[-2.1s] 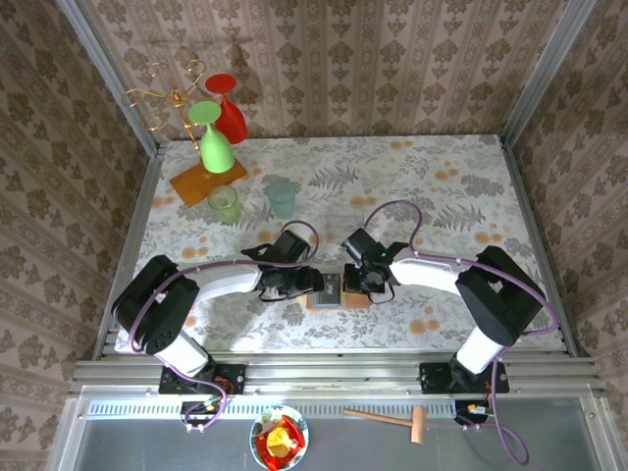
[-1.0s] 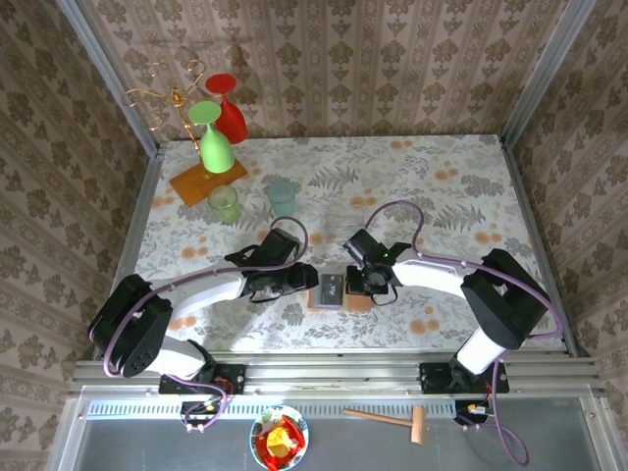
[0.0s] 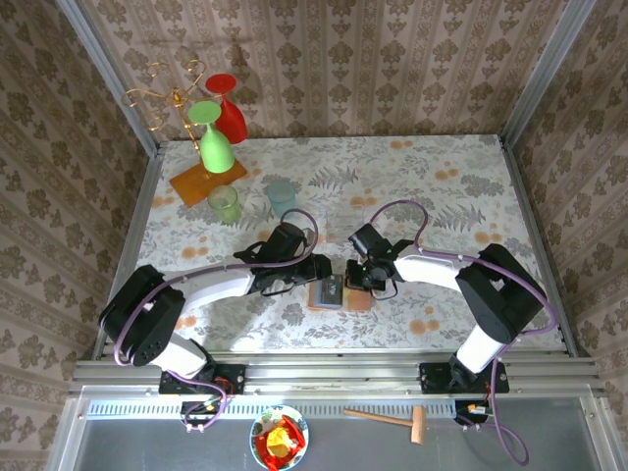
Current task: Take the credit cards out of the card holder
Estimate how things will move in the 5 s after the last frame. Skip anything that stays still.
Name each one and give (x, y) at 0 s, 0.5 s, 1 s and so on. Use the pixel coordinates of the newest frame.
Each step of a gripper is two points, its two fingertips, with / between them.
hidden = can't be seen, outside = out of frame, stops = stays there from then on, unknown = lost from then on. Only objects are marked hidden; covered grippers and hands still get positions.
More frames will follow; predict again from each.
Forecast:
robot's left gripper: (320, 272)/(331, 269) (322, 272)/(332, 269) (328, 282)/(336, 279) (324, 288)/(334, 285) (324, 288)/(331, 285) (322, 288)/(328, 286) stops
robot's right gripper: (349, 284)/(350, 285) (348, 284)/(349, 284) (343, 279)/(347, 280) (340, 283)/(345, 285) (336, 283)/(340, 285) (336, 285)/(339, 286) stops

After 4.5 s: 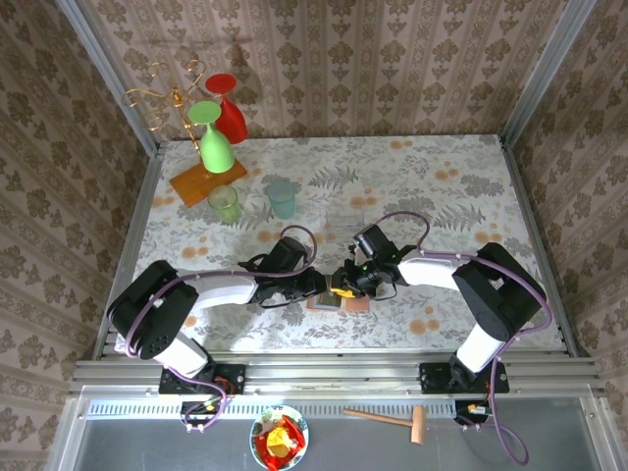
black credit card: (331, 290) (332, 290) (334, 290) (336, 290) (337, 290) (337, 290) (336, 290) (340, 289) (344, 287) (348, 280) (350, 247)
robot's left gripper: (321, 289)/(326, 287) (321, 290)/(326, 288) (321, 290)/(326, 288) (323, 286)/(327, 284) (325, 287)/(329, 285) (324, 289)/(328, 287) (324, 289)/(328, 287) (323, 289)/(327, 287) (320, 289)/(324, 287) (317, 289)/(324, 286) (305, 284)/(314, 280)
robot's right gripper: (332, 288)/(338, 291) (335, 287)/(342, 290) (337, 287)/(344, 290) (338, 277)/(344, 280) (342, 283)/(349, 286) (343, 285)/(349, 289) (339, 285)/(344, 288) (342, 285)/(343, 286) (346, 283)/(347, 283) (354, 277)/(355, 277) (353, 244)/(353, 244)

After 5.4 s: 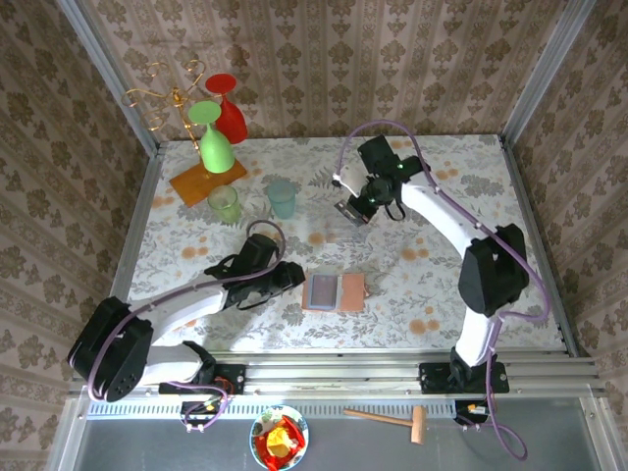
black credit card: (350, 213) (347, 211) (347, 222) (348, 230) (347, 235) stops
robot's left gripper: (294, 281)/(303, 277) (283, 282)/(292, 277) (280, 283)/(289, 278) (280, 283)/(288, 278) (280, 284)/(288, 279) (280, 284)/(288, 279) (285, 286)/(293, 281) (296, 294)/(305, 289) (304, 296)/(313, 292) stops
robot's right gripper: (352, 209)/(352, 209) (348, 207)/(348, 206) (347, 216)/(348, 215) (348, 227)/(348, 227) (346, 232)/(346, 231) (343, 232)/(344, 225) (339, 226)/(343, 218) (341, 236)/(349, 232) (339, 253)/(348, 253) (328, 269)/(336, 270) (321, 283)/(331, 285)

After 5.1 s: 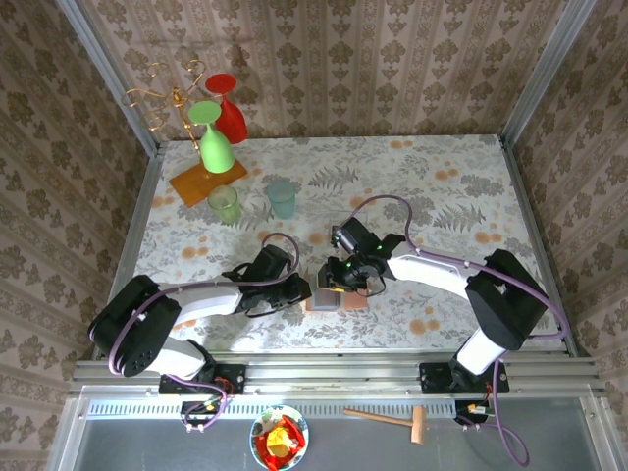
robot's left gripper: (307, 295)/(310, 293) (306, 296)/(310, 294) (306, 297)/(310, 295) (306, 297)/(310, 295) (306, 297)/(309, 295) (304, 290)/(310, 287) (316, 283)/(323, 279) (319, 286)/(324, 283) (323, 284)/(327, 280) (333, 277)/(342, 272) (345, 282)/(356, 276)
robot's right gripper: (321, 285)/(330, 287) (320, 290)/(331, 292) (322, 290)/(333, 293) (325, 291)/(336, 293) (328, 291)/(339, 293) (330, 291)/(340, 294) (330, 289)/(339, 293) (331, 289)/(340, 293) (331, 284)/(340, 287) (344, 274)/(353, 278) (355, 268)/(364, 272)

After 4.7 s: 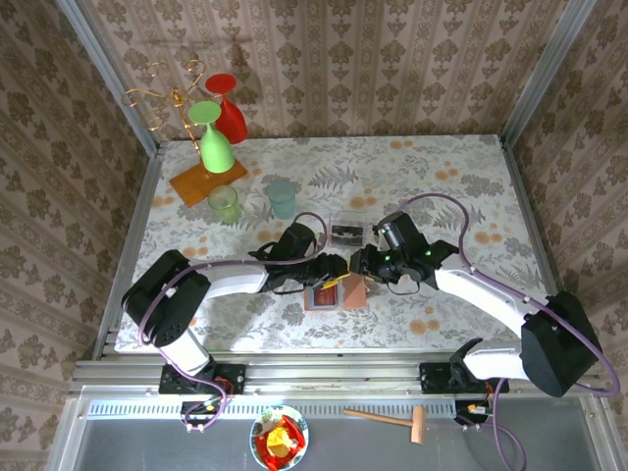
robot's left gripper: (339, 279)/(349, 272) (346, 283)/(357, 276) (344, 282)/(355, 276) (326, 280)/(335, 274) (317, 287)/(322, 283) (314, 291)/(318, 289) (313, 292)/(317, 290) (313, 293)/(317, 290) (313, 293)/(317, 290) (316, 286)/(320, 283) (321, 284)/(326, 281)
robot's right gripper: (350, 267)/(359, 271) (356, 270)/(365, 274) (355, 270)/(363, 274) (341, 271)/(348, 274) (333, 279)/(338, 281) (328, 284)/(333, 286) (327, 284)/(334, 287) (327, 283)/(336, 287) (330, 283)/(340, 286) stops

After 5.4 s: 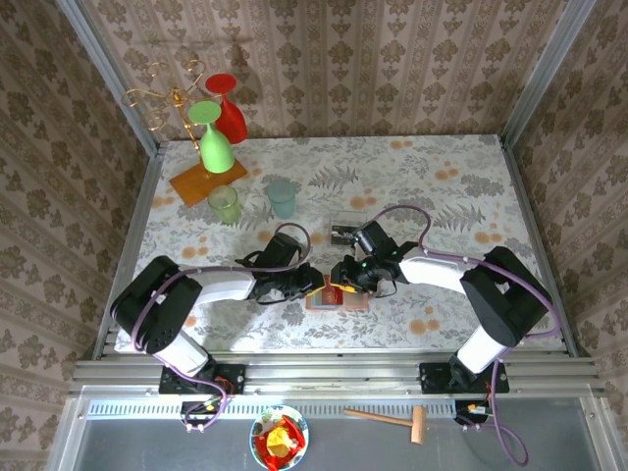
red credit card: (333, 289) (333, 289) (333, 289) (333, 289) (336, 289) (342, 289) (347, 289) (347, 289) (349, 288) (355, 276) (362, 259)
robot's right gripper: (332, 282)/(341, 286) (337, 287)/(345, 290) (338, 288)/(344, 290) (339, 287)/(342, 289) (343, 287)/(345, 288) (354, 288)/(356, 289) (356, 286)/(359, 287) (352, 284)/(356, 286) (353, 286)/(355, 287) (357, 272)/(358, 272) (368, 257)/(368, 257)

